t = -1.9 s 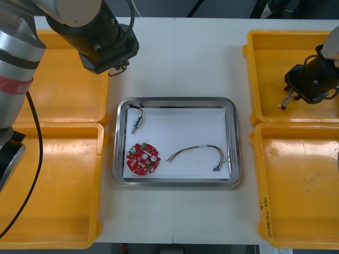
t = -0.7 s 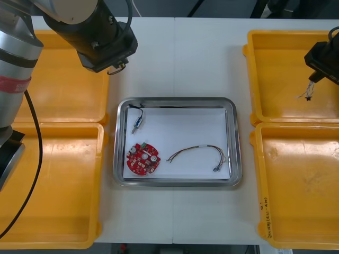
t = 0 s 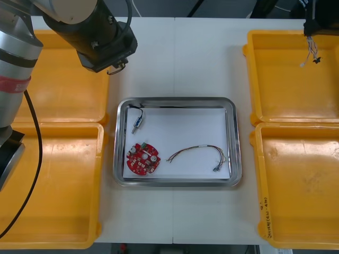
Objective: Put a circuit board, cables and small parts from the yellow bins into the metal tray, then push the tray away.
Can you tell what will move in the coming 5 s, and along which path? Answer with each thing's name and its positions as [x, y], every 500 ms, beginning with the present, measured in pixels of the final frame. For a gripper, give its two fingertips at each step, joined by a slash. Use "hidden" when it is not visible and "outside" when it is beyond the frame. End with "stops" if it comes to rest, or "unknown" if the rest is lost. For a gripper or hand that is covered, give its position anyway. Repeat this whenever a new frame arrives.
blue and white wire bundle: [309, 30] [276, 56] [243, 82] [211, 108] [202, 120] stops
right gripper: [306, 33]/[310, 35] [276, 58]/[279, 61] [247, 83]/[249, 86] [217, 108]/[218, 112] [206, 119]/[207, 122] [204, 122]/[204, 125] [203, 120]/[204, 127] [203, 118]/[204, 128] [207, 113]/[209, 126] [215, 107]/[218, 121] [232, 98]/[240, 111]

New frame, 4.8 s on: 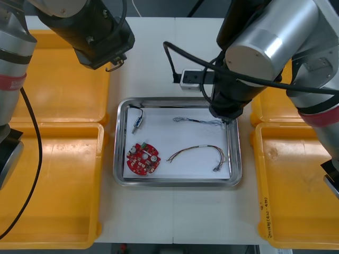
small yellow part with black wire: [116, 59] [118, 61] [127, 71] [138, 90] [149, 106] [153, 119] [155, 126] stops
left gripper: [115, 63]/[123, 59] [117, 65]/[126, 61] [126, 74]/[134, 71] [137, 93]/[144, 90] [148, 108]/[154, 105] [152, 121]/[159, 119] [151, 126]/[165, 122] [141, 115]/[157, 110] [113, 105]/[132, 98] [74, 97]/[98, 90] [51, 101]/[71, 95]
right gripper: [219, 103]/[223, 117] [251, 90]/[266, 101] [290, 84]/[310, 94] outside [335, 130]/[335, 135] [332, 137]/[333, 143] [332, 140]/[333, 145] [332, 140]/[333, 146] [332, 137]/[333, 143] [331, 134]/[331, 140] [306, 137]/[307, 143]

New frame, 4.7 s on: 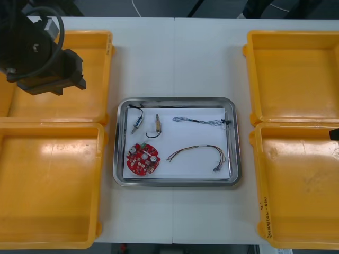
left gripper: [59, 94]/[84, 87] [45, 106]/[62, 100] [32, 118]/[41, 113] [19, 131]/[20, 126] [18, 136]/[19, 131] [17, 139]/[19, 133] stops
right gripper: [330, 132]/[331, 139] [290, 141]/[291, 146] [250, 149]/[251, 154] [210, 158]/[211, 162] [199, 168]/[200, 173] [187, 175]/[187, 179] [185, 177]/[185, 181] [183, 178]/[183, 182] stops

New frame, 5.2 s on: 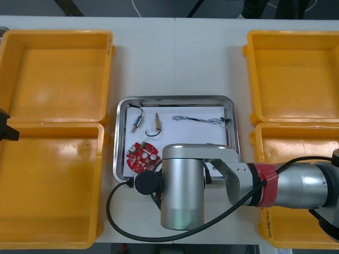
blue and white wire bundle: [201, 120] [200, 106] [199, 92] [199, 79] [201, 67] [202, 56] [200, 48] [200, 42] [201, 38] stops
small yellow part with black wire: [155, 125] [155, 112] [155, 98] [156, 84] [158, 70] [160, 59] [159, 51] [159, 45] [161, 41] stops
metal tray: [176, 140] [176, 124] [176, 109] [177, 94] [178, 79] [179, 68] [178, 59] [179, 53] [181, 50] stops
red circuit board: [142, 157] [143, 142] [143, 127] [144, 111] [146, 95] [147, 83] [147, 75] [148, 69] [151, 65] stops
small blue part with black wire: [137, 120] [137, 107] [137, 95] [138, 81] [141, 67] [142, 56] [141, 48] [142, 43] [144, 38] stops
curved multicoloured cable: [198, 153] [197, 137] [197, 122] [198, 107] [198, 91] [199, 80] [198, 70] [198, 64] [200, 61] stops
right gripper: [181, 177]/[181, 181] [180, 160]/[180, 164] [179, 143]/[179, 147] [179, 125]/[179, 130] [179, 108]/[179, 112] [180, 95]/[180, 99] [182, 86]/[182, 90] [184, 80]/[184, 84] [186, 76]/[186, 80] [187, 77]/[187, 81] [184, 82]/[184, 86]

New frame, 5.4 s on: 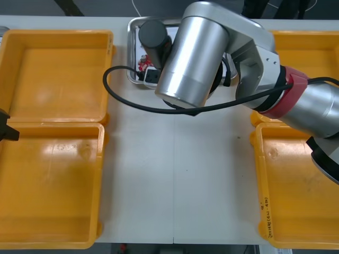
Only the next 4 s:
right gripper: [188, 88]/[189, 93] [201, 94]/[203, 98] [239, 92]/[242, 96] [288, 110]/[289, 115] [328, 130]/[329, 135] [335, 149]/[336, 155] [338, 147]/[338, 153] [337, 144]/[338, 150] [336, 144]/[337, 150]

